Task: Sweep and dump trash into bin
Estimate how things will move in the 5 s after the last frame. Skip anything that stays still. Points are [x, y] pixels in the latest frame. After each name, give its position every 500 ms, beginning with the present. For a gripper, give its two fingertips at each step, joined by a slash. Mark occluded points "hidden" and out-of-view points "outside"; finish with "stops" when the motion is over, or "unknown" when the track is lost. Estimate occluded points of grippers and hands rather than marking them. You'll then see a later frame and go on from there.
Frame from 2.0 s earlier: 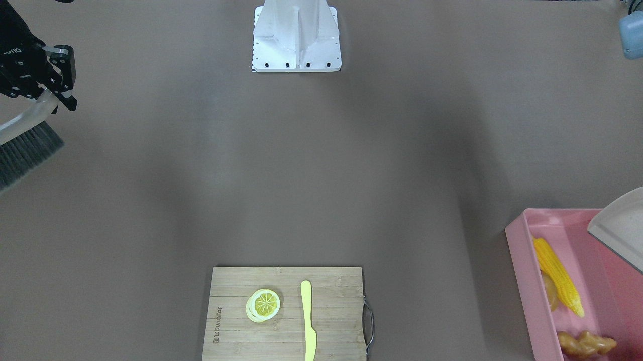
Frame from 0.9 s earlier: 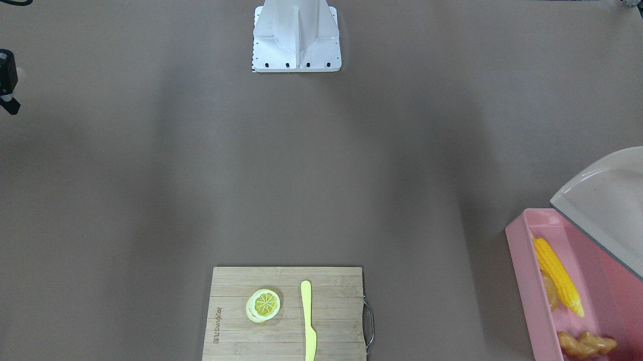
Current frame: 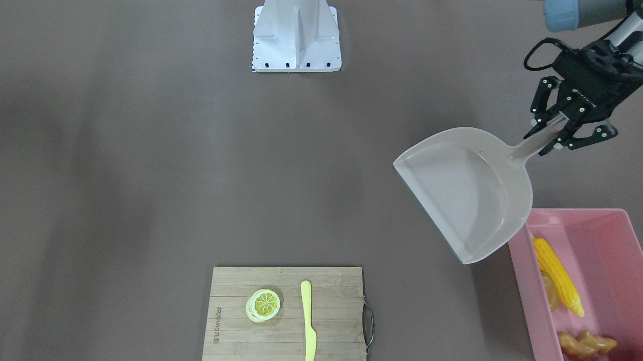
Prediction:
white hand brush with dark bristles: hidden hidden hidden hidden [6, 176] [8, 175] [10, 176] [11, 177] [13, 177] [16, 169] [17, 167]
white plastic dustpan: [474, 189] [459, 185] [445, 181] [437, 183] [437, 190] [435, 194] [436, 194] [437, 195] [437, 195] [436, 194] [428, 187]
robot's left gripper: [545, 154]/[532, 141] [507, 151]/[497, 138] [503, 152]/[493, 139] [503, 161]/[494, 148] [502, 181]/[496, 167] [500, 182]/[494, 169] [501, 183]/[495, 169] [502, 184]/[496, 170] [502, 184]/[496, 170] [502, 182]/[496, 169] [489, 179]/[483, 166]
robot's right gripper: outside outside outside [22, 133]/[10, 133] [34, 140]/[21, 139] [26, 129]/[14, 130] [19, 119]/[8, 120] [22, 132]/[11, 134] [24, 134]/[10, 136] [24, 130]/outside outside

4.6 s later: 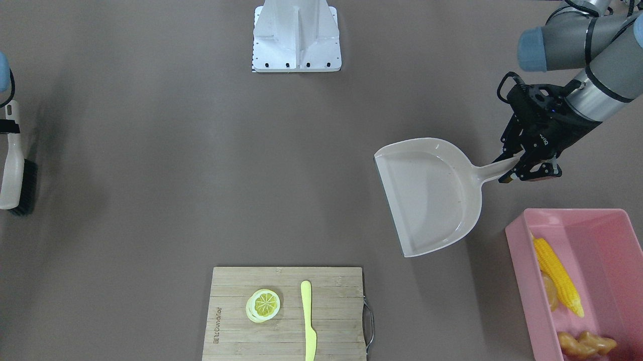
white plastic dustpan: [436, 194] [426, 186] [416, 179] [410, 174] [410, 175] [414, 178] [418, 182] stops
robot's left gripper: [501, 182]/[495, 168] [484, 180]/[479, 166] [468, 176]/[465, 165] [466, 172]/[463, 160] [460, 172]/[458, 161] [464, 181]/[461, 163] [470, 178]/[464, 151] [497, 171]/[487, 143] [589, 172]/[560, 139] outside/[627, 125] outside
robot's right gripper: [20, 129]/outside outside outside outside outside outside outside outside outside outside outside

